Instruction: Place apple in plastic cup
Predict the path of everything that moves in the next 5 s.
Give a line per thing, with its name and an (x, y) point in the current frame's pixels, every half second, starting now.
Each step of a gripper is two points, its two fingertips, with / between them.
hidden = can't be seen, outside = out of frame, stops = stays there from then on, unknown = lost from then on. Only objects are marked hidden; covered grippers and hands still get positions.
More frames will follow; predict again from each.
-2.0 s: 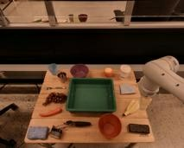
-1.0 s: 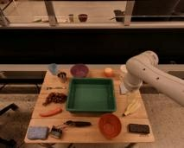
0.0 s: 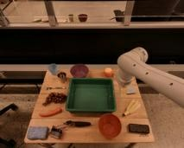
robot's right gripper: (120, 95)/(113, 77) (119, 93)/(112, 75) (114, 91)/(107, 73) (111, 88)/(105, 71) (107, 87)/(101, 70) (99, 85)/(92, 69) (94, 81)/(88, 67) (95, 80)/(89, 63) (110, 75)/(104, 58) (110, 73)/(103, 58) (110, 75)/(105, 60)

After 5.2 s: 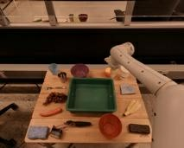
robot's right gripper: (110, 75)/(104, 60) (109, 75)/(103, 60) (108, 73)/(102, 58) (108, 72)/(103, 57) (108, 73)/(105, 58) (107, 75)/(104, 60) (107, 76)/(104, 62) (107, 77)/(104, 63) (107, 78)/(104, 63) (107, 77)/(103, 64) (107, 77)/(104, 65)

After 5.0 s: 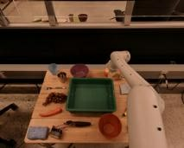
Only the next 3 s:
red-orange apple: (108, 72) (108, 72) (107, 69) (105, 66) (103, 63) (101, 60) (100, 58)
robot's right gripper: (107, 77)/(104, 65) (108, 76)/(106, 67) (108, 73)/(107, 69) (108, 68)/(107, 65) (104, 61)/(103, 57) (98, 56)/(98, 54) (97, 56)/(97, 53)

